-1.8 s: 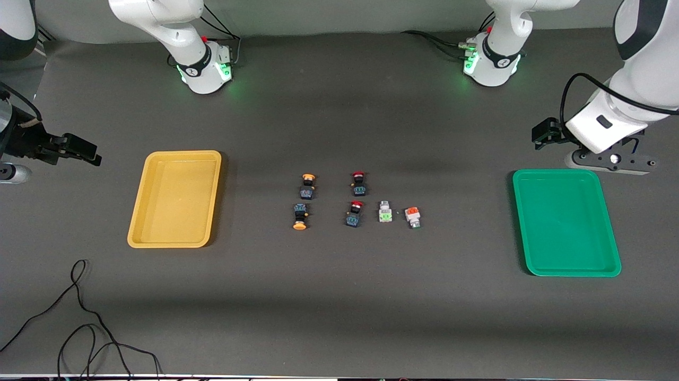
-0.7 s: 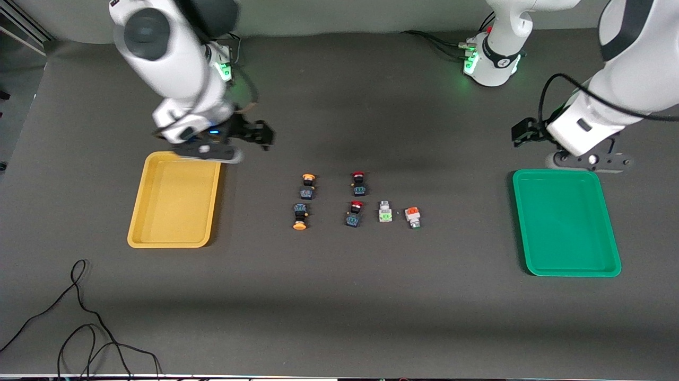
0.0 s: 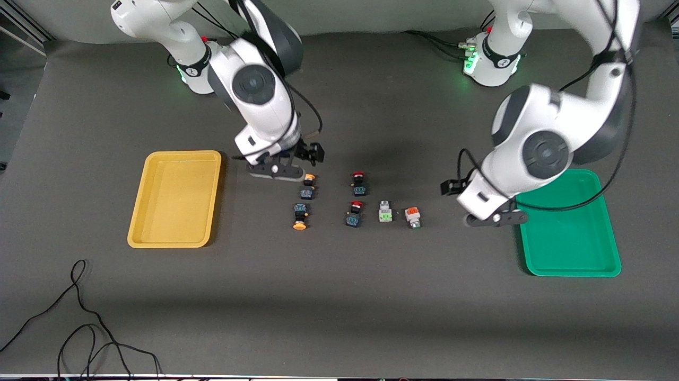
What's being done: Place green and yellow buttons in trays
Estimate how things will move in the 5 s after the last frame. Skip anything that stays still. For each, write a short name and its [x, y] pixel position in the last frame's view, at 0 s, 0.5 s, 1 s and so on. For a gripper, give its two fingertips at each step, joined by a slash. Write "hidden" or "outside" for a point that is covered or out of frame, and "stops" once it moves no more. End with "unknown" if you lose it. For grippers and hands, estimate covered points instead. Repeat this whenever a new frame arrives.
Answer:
black button with yellow cap: [308, 186] hidden hidden hidden [293, 183] [234, 167] [136, 181] [131, 198] [149, 209] [155, 213] hidden
white and orange button: [413, 217] [413, 217] [413, 217] hidden hidden [418, 211] [506, 195] [600, 206] [611, 225] [590, 223] [581, 221]
robot's left gripper: [449, 192]/[481, 190] [427, 210]/[452, 207] [409, 221]/[433, 216] [404, 217]/[428, 212] [405, 215]/[416, 213] [417, 212]/[430, 210] [496, 188]/[512, 186] [593, 198]/[610, 199] [601, 221]/[617, 223] [583, 220]/[596, 222] [574, 217]/[586, 219]
robot's right gripper: [280, 160]/[312, 163] [289, 188]/[317, 191] [293, 196]/[319, 199] [299, 197]/[311, 198] [282, 195]/[294, 197] [228, 184]/[243, 185] [132, 200]/[147, 198] [128, 211]/[141, 210] [146, 218]/[158, 217] [133, 224]/[160, 220] [166, 218]/[197, 215]

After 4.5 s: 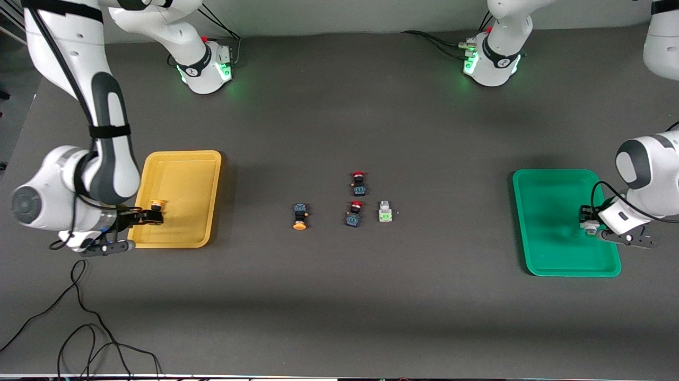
black button with yellow cap: [300, 217] [300, 217] [300, 217] [300, 217] [302, 217] [304, 218] [286, 207] [209, 206] [198, 208] [191, 209] [192, 213]
robot's left gripper: [583, 220]/[596, 222] [574, 217]/[586, 219] [588, 208]/[611, 211] [565, 193]/[589, 194] [461, 204]/[488, 201] [401, 216]/[431, 212] [378, 217]/[405, 212] [376, 216]/[403, 213] [371, 215]/[397, 212] [377, 216]/[390, 215] [385, 219]/[397, 217]
robot's right gripper: [133, 224]/[160, 220] [166, 218]/[198, 215] [260, 205]/[291, 204] [281, 218]/[309, 220] [288, 221]/[313, 223] [296, 223]/[306, 224] [283, 214]/[293, 215] [204, 213]/[215, 212] [166, 214]/[177, 213] [184, 212]/[195, 211] [171, 217]/[198, 214]

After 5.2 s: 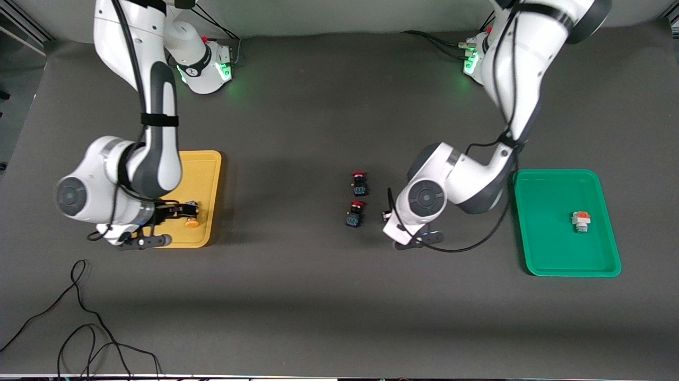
white and green button: [390, 214] [449, 203] [513, 204] [566, 206] [553, 212] [542, 216] stops
robot's left gripper: [397, 216]/[410, 214] [457, 203]/[472, 199] [553, 203]/[569, 202] [558, 212]/[573, 212] [546, 216]/[560, 216] [535, 219]/[548, 219] [533, 219]/[555, 220] [549, 208]/[581, 210] [571, 167]/[613, 168] [586, 139]/[632, 140] [576, 139]/[621, 141]
robot's right gripper: [164, 218]/[192, 214] [139, 208]/[173, 203] [112, 196]/[150, 189] [94, 181]/[134, 177] [78, 169]/[116, 165] [63, 165]/[101, 162] stops

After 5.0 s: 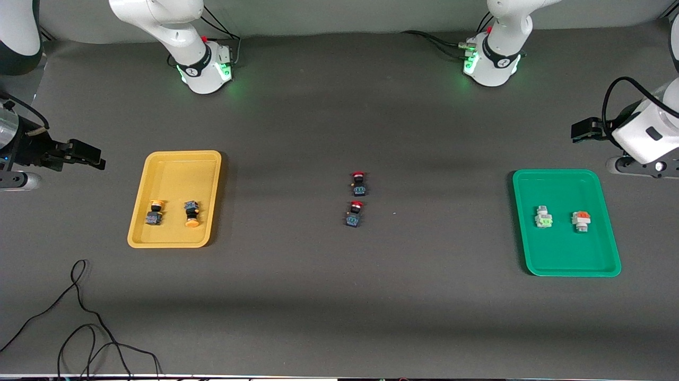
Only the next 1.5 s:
robot's left gripper: [576, 139]/[621, 142] [573, 138]/[616, 141] [569, 140]/[613, 143] [564, 148]/[607, 152]

